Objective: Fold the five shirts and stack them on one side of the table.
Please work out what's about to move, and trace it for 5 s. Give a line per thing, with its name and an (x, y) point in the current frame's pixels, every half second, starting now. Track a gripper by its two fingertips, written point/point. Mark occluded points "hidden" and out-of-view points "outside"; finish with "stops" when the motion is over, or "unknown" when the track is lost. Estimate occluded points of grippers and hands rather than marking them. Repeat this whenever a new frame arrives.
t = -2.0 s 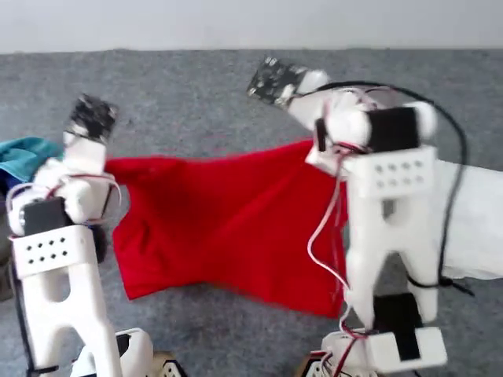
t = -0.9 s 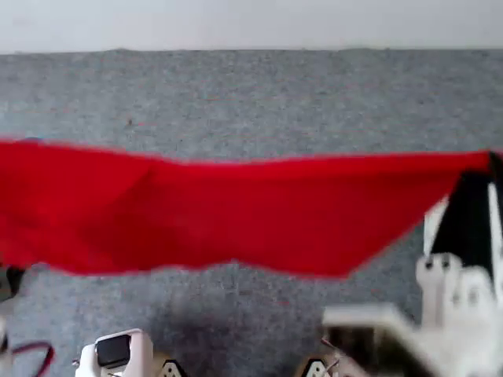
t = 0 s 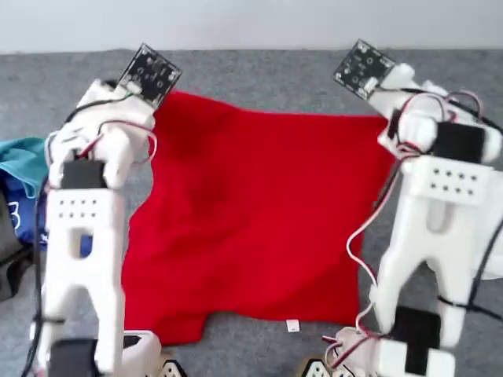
red shirt: (251, 212) (250, 174) (250, 180) (246, 209) (243, 226) (241, 232) stops
left gripper: (148, 93)/(141, 90) (159, 46)/(152, 43) (156, 59)/(150, 56) (155, 132)/(148, 131) (152, 201)/(146, 201) (148, 255)/(142, 257) (145, 302)/(135, 302) (140, 284)/(119, 276) (144, 233)/(123, 226) (163, 217)/(141, 213) (139, 211)/(116, 208)
right gripper: (393, 126)/(398, 120) (366, 82)/(371, 77) (365, 95)/(370, 89) (370, 165)/(375, 160) (370, 212)/(375, 207) (366, 233)/(371, 229) (364, 249)/(372, 243) (371, 238)/(387, 225) (365, 218)/(384, 205) (348, 205)/(369, 195) (338, 203)/(357, 193)

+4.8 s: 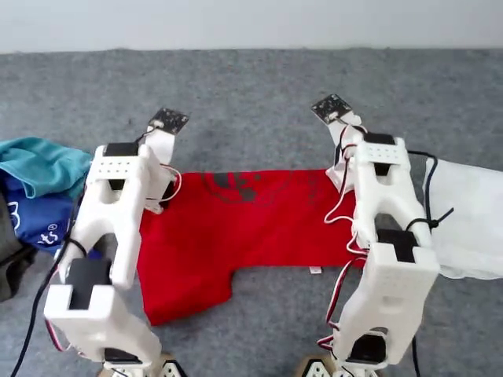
red shirt: (241, 233) (241, 233) (241, 233) (241, 234) (242, 235) (245, 234) (252, 226) stops
left gripper: (163, 215)/(144, 212) (102, 204)/(75, 203) (25, 236)/(3, 237) (19, 245)/(1, 247) (16, 251)/(0, 253) stops
right gripper: (347, 200)/(368, 191) (324, 209)/(342, 196) (228, 265)/(233, 245) (195, 298)/(196, 275) (173, 314)/(173, 296) (177, 289)/(178, 282) (191, 237)/(194, 232) (185, 214)/(191, 204) (194, 218)/(203, 204) (235, 214)/(248, 201) (285, 213)/(302, 201)

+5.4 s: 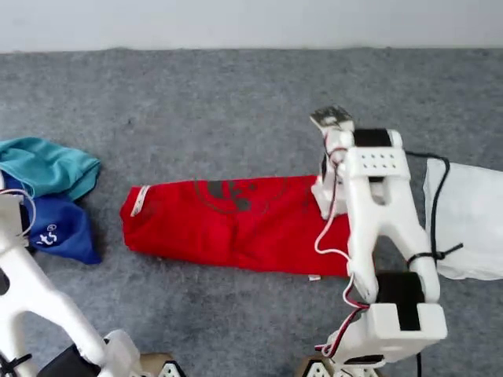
red shirt: (253, 224) (253, 224) (254, 225) (264, 226) (274, 226) (284, 227) (277, 226) (240, 225) (218, 223) stops
right gripper: (334, 228)/(355, 221) (341, 238)/(365, 232) (351, 234)/(358, 232) (359, 233)/(367, 231) (368, 232)/(375, 230) (376, 231)/(384, 229) (353, 225)/(360, 222) (266, 221)/(271, 217) (211, 221)/(216, 217) (235, 209)/(241, 204) (259, 196)/(265, 191)

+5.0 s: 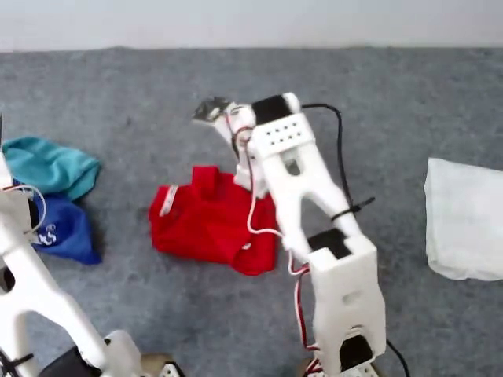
red shirt: (217, 220) (215, 221) (217, 223) (213, 223) (213, 223) (212, 224) (211, 224) (212, 224) (215, 223) (252, 213) (280, 200)
left gripper: (33, 238)/(11, 240) (20, 251)/(2, 254) (12, 263)/(0, 266) (12, 263)/(0, 266) (12, 263)/(0, 266) (12, 263)/(0, 266) (12, 263)/(0, 266) (14, 264)/(0, 267) stops
right gripper: (259, 196)/(265, 191) (161, 229)/(165, 223) (220, 200)/(225, 194) (152, 220)/(156, 214) (189, 200)/(193, 193) (192, 201)/(201, 191) (205, 214)/(223, 199) (232, 248)/(272, 229) (245, 246)/(271, 234) (296, 216)/(303, 209) (326, 188)/(331, 180)

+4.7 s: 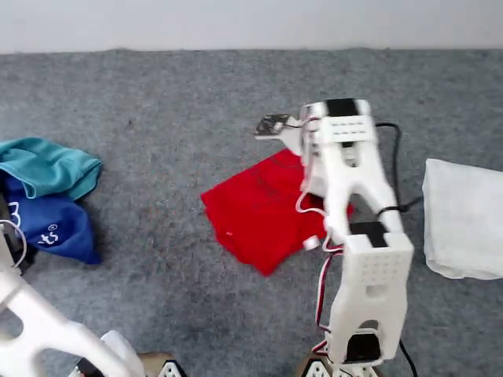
red shirt: (275, 208) (284, 195) (289, 187) (289, 187) (289, 187) (289, 187) (289, 187) (289, 187) (299, 186) (349, 182) (416, 175)
left gripper: (15, 264)/(0, 267) (18, 262)/(1, 265) (24, 259)/(4, 262) (30, 255)/(8, 259) stops
right gripper: (325, 200)/(329, 193) (327, 180)/(332, 171) (324, 180)/(336, 169) (315, 196)/(339, 186) (305, 185)/(333, 183) (296, 175)/(327, 181) (296, 175)/(329, 182) (300, 182)/(328, 187) (314, 184)/(324, 186) (358, 172)/(367, 174) (425, 164)/(434, 166)

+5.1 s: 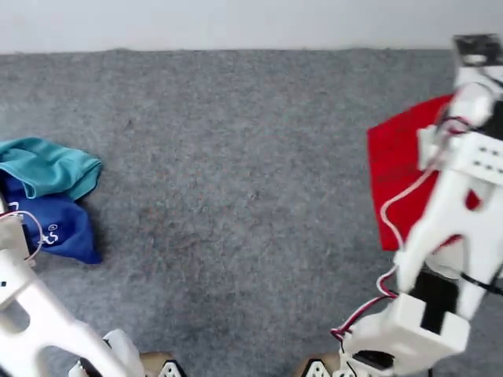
red shirt: (432, 173) (466, 210) (474, 210) (472, 216) (469, 222) stops
dark blue shirt: (47, 217) (47, 217) (47, 217) (47, 217) (47, 217) (47, 217) (47, 217) (49, 217) (51, 192) (61, 124) (67, 82)
teal shirt: (46, 167) (46, 167) (46, 167) (46, 167) (46, 167) (46, 167) (46, 167) (46, 167) (47, 160) (52, 153) (55, 149)
left gripper: (31, 257)/(9, 261) (31, 257)/(9, 261) (31, 257)/(9, 261) (32, 257)/(10, 261) (33, 258)/(11, 262) (48, 253)/(21, 257) (74, 256)/(41, 259) (106, 251)/(72, 247) (79, 201)/(71, 201) (45, 97)/(36, 98) (25, 35)/(16, 36)
right gripper: (442, 163)/(451, 166) (493, 206)/(501, 209) (498, 215)/(501, 220) (477, 229)/(492, 238) (456, 243)/(481, 256) (473, 243)/(494, 255) (442, 267)/(464, 279) (431, 275)/(452, 287) stops

